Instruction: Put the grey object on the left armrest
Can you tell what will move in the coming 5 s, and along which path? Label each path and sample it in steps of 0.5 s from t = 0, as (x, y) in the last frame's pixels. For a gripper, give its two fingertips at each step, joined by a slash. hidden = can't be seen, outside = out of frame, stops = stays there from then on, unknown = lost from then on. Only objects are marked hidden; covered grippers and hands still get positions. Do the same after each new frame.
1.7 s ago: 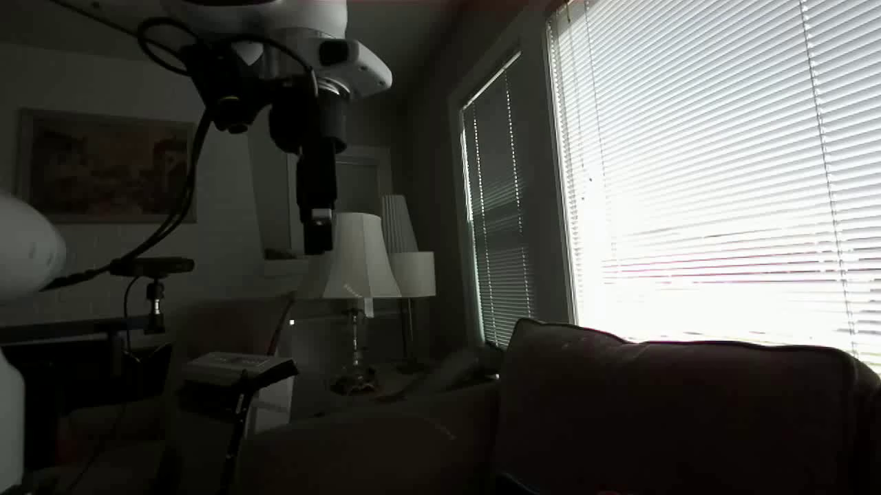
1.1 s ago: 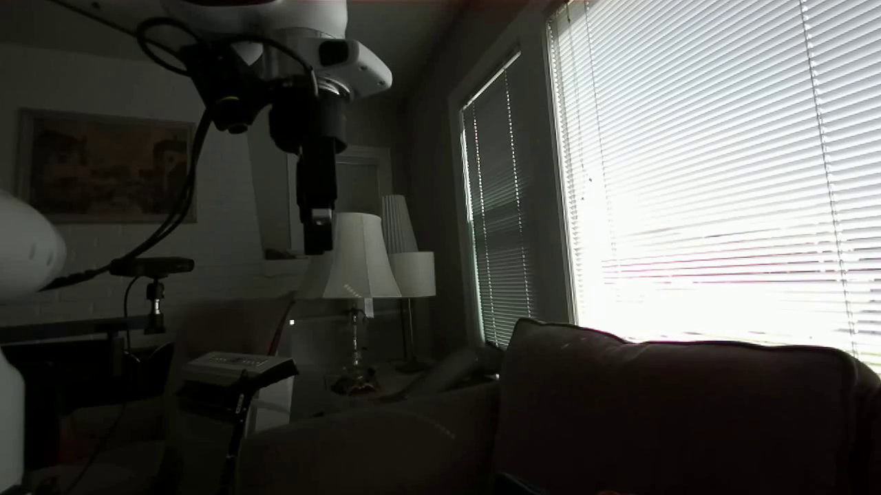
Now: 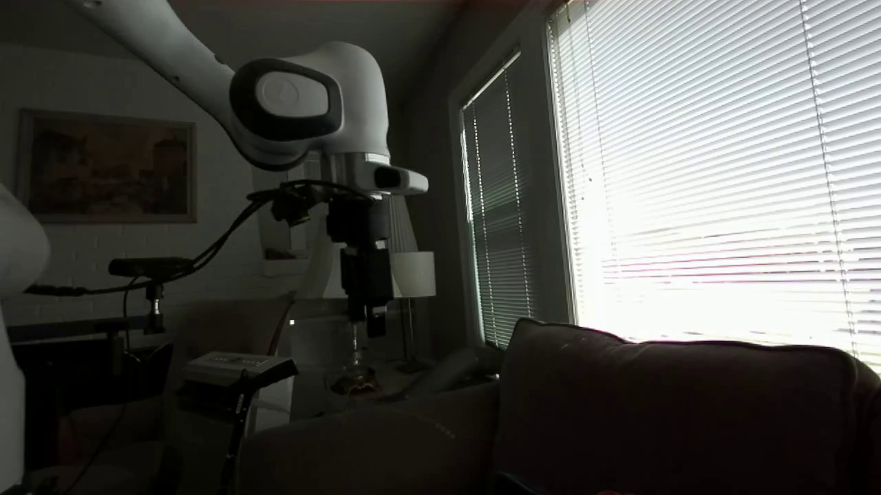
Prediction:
gripper: (378, 334)/(360, 321) (385, 403)/(363, 385) (379, 462)/(360, 434) (379, 464)/(361, 436) (390, 469)/(371, 442) outside/(395, 465) outside outside outside outside outside

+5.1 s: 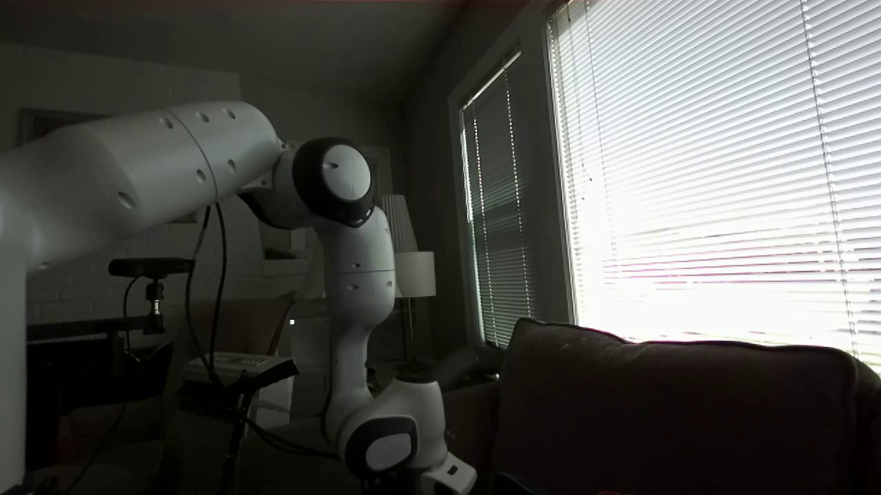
grey sock: hidden hidden hidden hidden hidden hidden hidden hidden (439, 416) (437, 403) (432, 392)
gripper: outside outside outside outside outside outside outside/(444, 490) (431, 431)/(424, 424) (425, 396)/(415, 392) (428, 392)/(416, 390) (428, 382)/(417, 381)

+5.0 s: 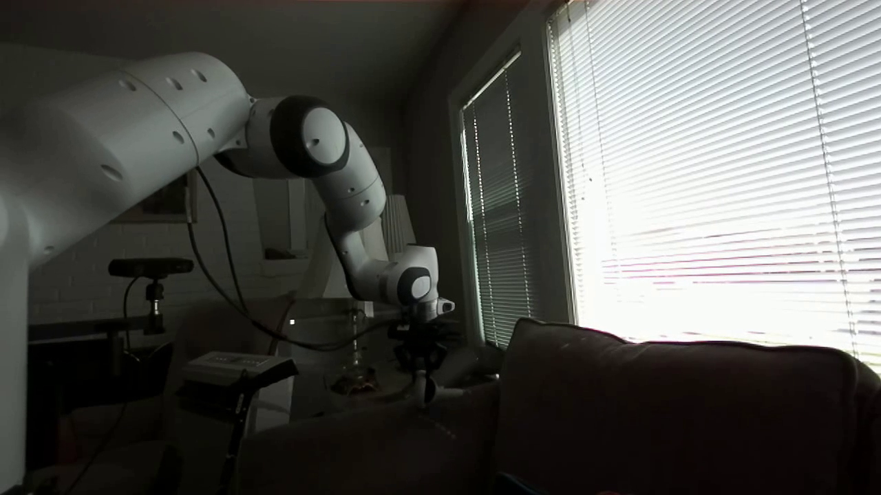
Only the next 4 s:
grey sock: (432, 392) (418, 383) (405, 387) (396, 391) stops
gripper: (428, 382)/(417, 381) (414, 374)/(403, 374) (398, 379)/(387, 378) (395, 385)/(384, 384) (400, 387)/(380, 385) (406, 385)/(374, 382) (408, 380)/(376, 376) (432, 351)/(399, 347) (451, 326)/(420, 325)

